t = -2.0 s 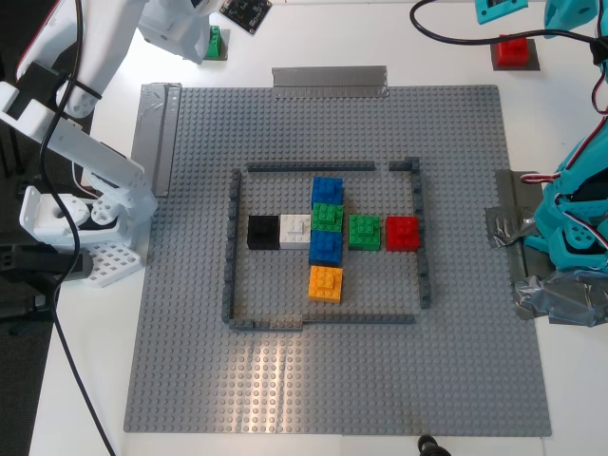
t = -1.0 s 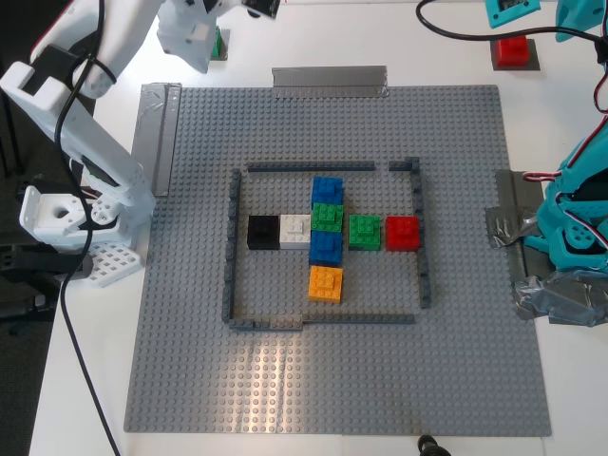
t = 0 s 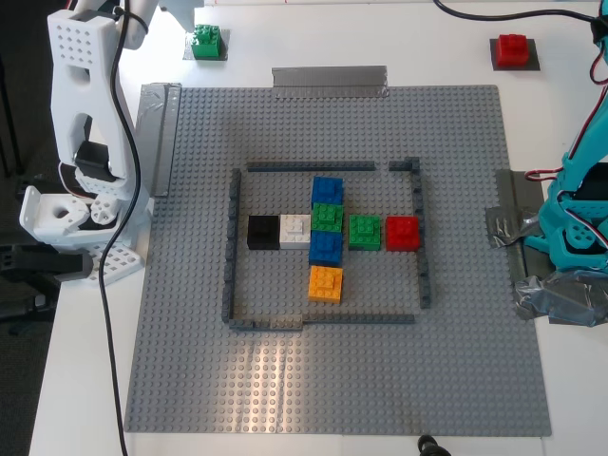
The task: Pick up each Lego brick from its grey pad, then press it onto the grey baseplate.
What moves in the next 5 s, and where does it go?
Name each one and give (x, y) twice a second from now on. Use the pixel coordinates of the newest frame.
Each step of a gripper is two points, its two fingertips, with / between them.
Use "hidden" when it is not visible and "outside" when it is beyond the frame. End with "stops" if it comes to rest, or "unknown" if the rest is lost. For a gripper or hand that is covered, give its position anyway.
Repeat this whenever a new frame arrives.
red Lego brick: (512, 50) (512, 50) (512, 50) (512, 50) (512, 50) (512, 50) (509, 42) (502, 22) (488, 30) (446, 151) (404, 273)
robot's left gripper: outside (517, 25)/(516, 14) (509, 37)/(508, 26) (509, 42)/(506, 27) (516, 53)/(514, 39) (515, 48)/(514, 35) (513, 54)/(511, 44) (515, 49)/(514, 43) (489, 21)/(485, 13) (431, 152)/(423, 146) (415, 269)/(406, 266)
robot's right gripper: (193, 32)/(193, 31) (201, 37)/(205, 16) (208, 35)/(211, 16) (204, 43)/(209, 23) (201, 45)/(205, 25) (201, 45)/(205, 26) (201, 45)/(204, 26) (207, 44)/(211, 25) (204, 43)/(207, 24) (204, 45)/(206, 38) (212, 42)/(215, 35)

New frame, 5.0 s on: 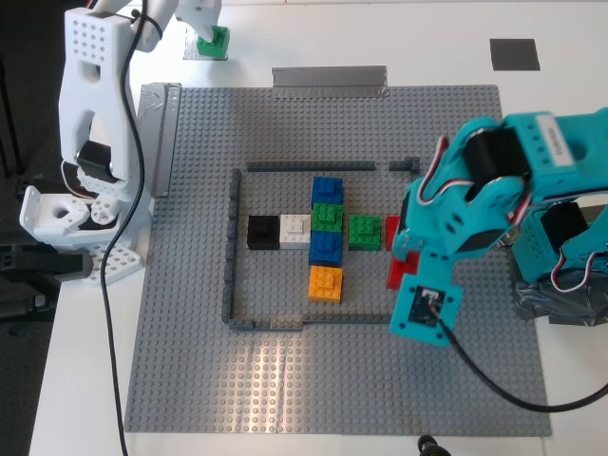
green Lego brick: (213, 42) (228, 86) (285, 147) (322, 138) (321, 157) (322, 157) (318, 174) (315, 177) (320, 172) (320, 175) (320, 178)
red Lego brick: (404, 273) (386, 265) (370, 262) (367, 257) (372, 260) (370, 264) (367, 267) (364, 263) stops
blue Lego brick: (327, 192) (327, 192) (327, 192) (327, 192) (327, 192) (327, 192) (328, 205) stops
green Lego brick: (327, 219) (327, 219) (327, 219) (327, 219) (327, 219) (327, 219) (327, 232) stops
blue Lego brick: (325, 248) (325, 248) (325, 248) (325, 248) (325, 248) (325, 248) (327, 261) stops
orange Lego brick: (325, 284) (325, 284) (325, 284) (325, 284) (325, 284) (325, 284) (326, 294) stops
robot's left gripper: (415, 269)/(406, 266) (390, 274)/(380, 271) (373, 258)/(364, 257) (370, 253)/(361, 252) (376, 255)/(366, 254) (369, 260)/(360, 260) (366, 261)/(357, 261) (364, 261)/(355, 261) (364, 257)/(355, 257) (360, 257)/(351, 257) (368, 257)/(358, 257)
robot's right gripper: (212, 42)/(215, 35) (222, 88)/(230, 81) (272, 145)/(282, 141) (312, 137)/(322, 134) (310, 154)/(320, 152) (311, 156)/(320, 154) (307, 179)/(317, 178) (301, 179)/(310, 178) (308, 169)/(317, 167) (313, 175)/(322, 173) (310, 178)/(322, 176)

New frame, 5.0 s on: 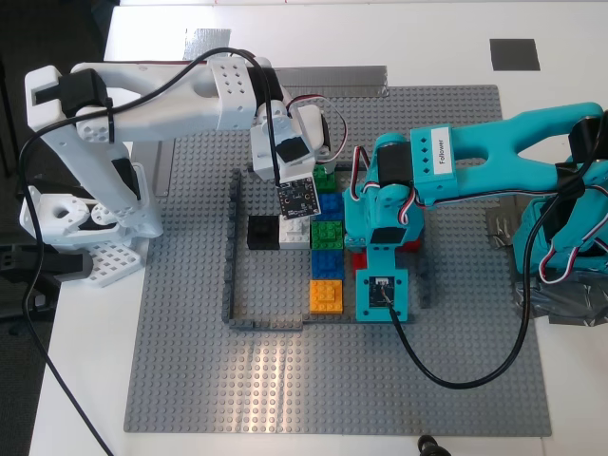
green Lego brick: (320, 178) (321, 177) (326, 176) (322, 177) (325, 177) (329, 178) stops
robot's left gripper: (368, 257)/(358, 257) (370, 257)/(338, 256) (374, 245)/(341, 243) (419, 115)/(397, 96) outside outside outside (552, 25)/(552, 25) (552, 30)/(552, 30) (549, 36)/(549, 36) (541, 36)/(541, 36)
robot's right gripper: (310, 178)/(322, 176) (315, 177)/(337, 172) (325, 172)/(347, 167) (313, 172)/(333, 168) (312, 176)/(323, 175) (320, 178)/(330, 177) (317, 180)/(338, 177) (321, 165)/(345, 161) (277, 106)/(278, 105) (233, 58)/(233, 58) (206, 49)/(207, 49)

